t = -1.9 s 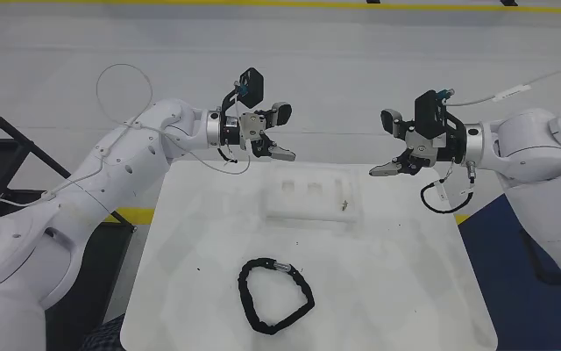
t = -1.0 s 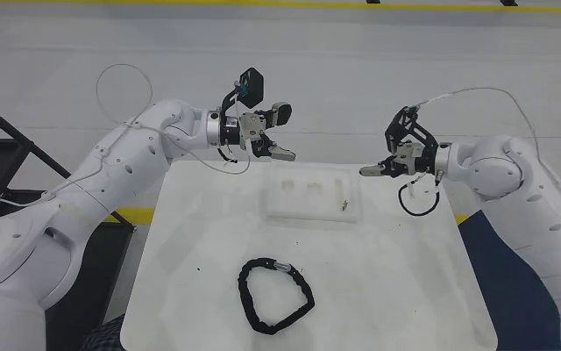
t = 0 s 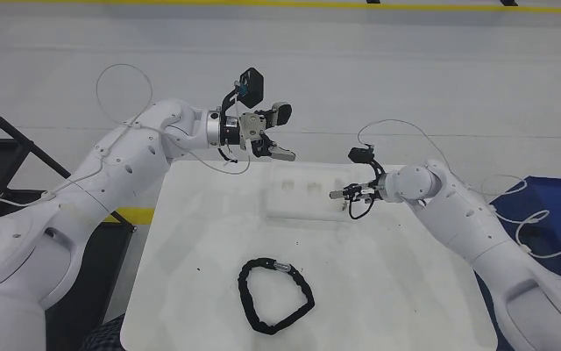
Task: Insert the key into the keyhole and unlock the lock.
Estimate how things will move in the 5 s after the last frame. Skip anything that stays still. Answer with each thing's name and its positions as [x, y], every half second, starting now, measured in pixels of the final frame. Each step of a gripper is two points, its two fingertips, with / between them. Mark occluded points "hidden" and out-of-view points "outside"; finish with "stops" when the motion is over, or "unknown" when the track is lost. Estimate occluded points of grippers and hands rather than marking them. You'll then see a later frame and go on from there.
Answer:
small silver key: [345, 205] [345, 205] hidden hidden hidden hidden hidden [337, 188] [333, 182] [350, 174] [365, 168]
robot's right gripper: [328, 195]/[361, 194] [323, 199]/[357, 197] [322, 205]/[357, 201] [315, 209]/[350, 201] [327, 209]/[343, 206] [336, 208]/[342, 207] [341, 205]/[341, 204] [335, 190]/[336, 190] [332, 180]/[333, 180] [347, 180]/[348, 180] [369, 165]/[369, 165]

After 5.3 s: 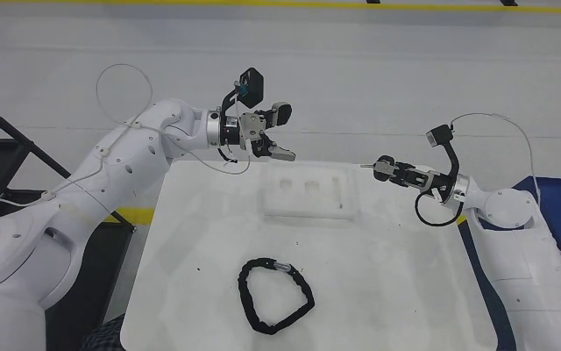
black sleeved chain lock: [275, 295] [275, 295] [275, 295] [275, 295] [275, 295] [275, 295] [275, 295] [275, 295] [275, 295] [277, 292] [285, 282]
robot's left gripper: [290, 110]/[294, 159] [291, 113]/[297, 162] [291, 164]/[287, 215] [292, 208]/[282, 258] [293, 235]/[282, 284] [292, 235]/[281, 284] [284, 233]/[278, 282] [286, 245]/[270, 294] [287, 247]/[277, 285] [287, 259]/[287, 260] [302, 248]/[302, 250]

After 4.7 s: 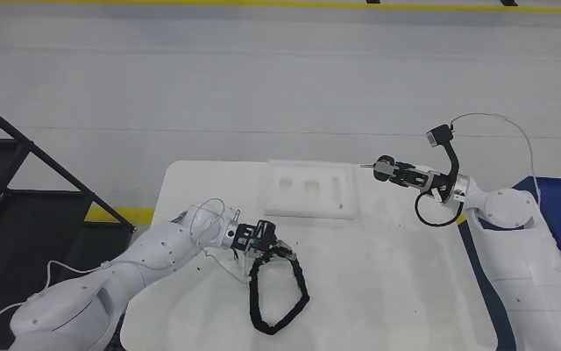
small silver key: [372, 166] [364, 173] [354, 192] [350, 197] [349, 202] [350, 208] stops
black sleeved chain lock: [278, 290] [289, 276] [302, 230] [304, 226] [309, 231] [318, 234] [325, 233] stops
robot's left gripper: [291, 254]/[291, 255] [308, 241]/[308, 243] [313, 218]/[313, 220] [316, 203]/[316, 204] [317, 204]/[317, 206] [334, 214]/[334, 216] [338, 209]/[338, 211] stops
robot's right gripper: [372, 165]/[372, 165] [365, 171]/[365, 171] [356, 190]/[356, 190] [351, 195]/[351, 195] [349, 198]/[349, 198] [351, 207]/[351, 207] [350, 213]/[350, 212] [349, 212]/[350, 211] [351, 208]/[352, 208] [349, 208]/[350, 208] [347, 209]/[347, 209]

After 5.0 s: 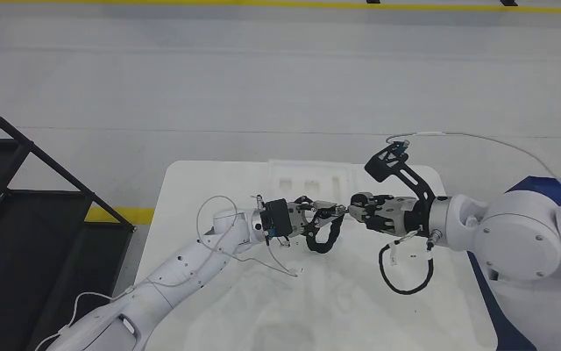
robot's right gripper: [347, 209]/[347, 209] [348, 207]/[348, 206] [346, 206]/[347, 206] [344, 195]/[344, 194] [340, 197]/[340, 196] [341, 195]/[342, 195] [339, 196]/[340, 196] [340, 196]/[341, 196] [339, 197]/[339, 197] [336, 200]/[336, 200] [330, 203]/[337, 198]

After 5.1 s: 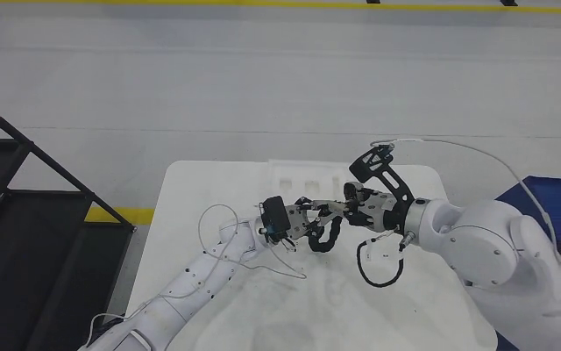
small silver key: [343, 203] [346, 201] [349, 207] [348, 204] hidden hidden [345, 211] [345, 211] [346, 211] [347, 214] [349, 218]
black sleeved chain lock: [324, 226] [322, 227] [322, 231] [322, 230] [321, 230] [319, 230] [316, 234] [316, 235] [316, 235] [318, 236] [320, 239]
robot's left gripper: [337, 203]/[338, 205] [335, 204]/[336, 206] [337, 209]/[337, 211] [340, 207]/[340, 209] [339, 205]/[340, 207] [338, 208]/[339, 210] [334, 211]/[334, 213] [335, 214]/[335, 216] [335, 214]/[335, 216] [336, 216]/[336, 218] [339, 222]/[339, 224]
robot's right gripper: [325, 207]/[344, 193] [337, 234]/[365, 180] [348, 257]/[362, 191] [341, 267]/[352, 198] [340, 267]/[352, 199] [340, 263]/[352, 196] [351, 247]/[351, 179] [349, 229]/[347, 196] [345, 214]/[344, 212] [343, 210]/[343, 209] [344, 218]/[344, 217]

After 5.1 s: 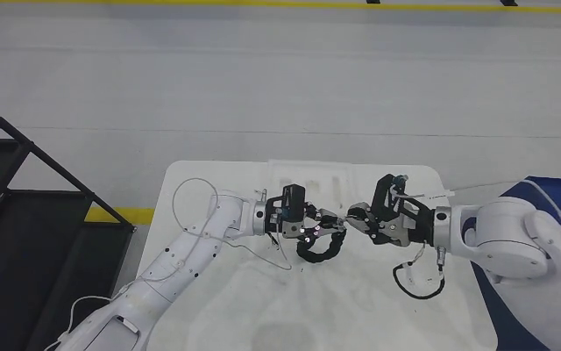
small silver key: [350, 219] [351, 223] [355, 226] [350, 232] [344, 239] [341, 259] [339, 288] [337, 294] stops
black sleeved chain lock: [321, 240] [320, 240] [321, 242] [318, 246] [315, 250] [312, 256] [310, 265] stops
robot's left gripper: [340, 223]/[340, 225] [339, 222]/[339, 224] [342, 224]/[342, 226] [343, 218]/[343, 220] [336, 224]/[336, 226] [322, 252]/[322, 254] [328, 271]/[324, 293] [317, 182]/[316, 230] [294, 121]/[297, 172] [278, 97]/[284, 149] [278, 97]/[284, 149]
robot's right gripper: [345, 219]/[345, 218] [344, 239]/[351, 216] [339, 241]/[351, 205] [343, 222]/[343, 222] [344, 236]/[356, 205] [351, 262]/[365, 202] [351, 261]/[363, 200] [354, 235]/[363, 175] [357, 190]/[365, 136] [360, 170]/[367, 115] [360, 170]/[367, 115]

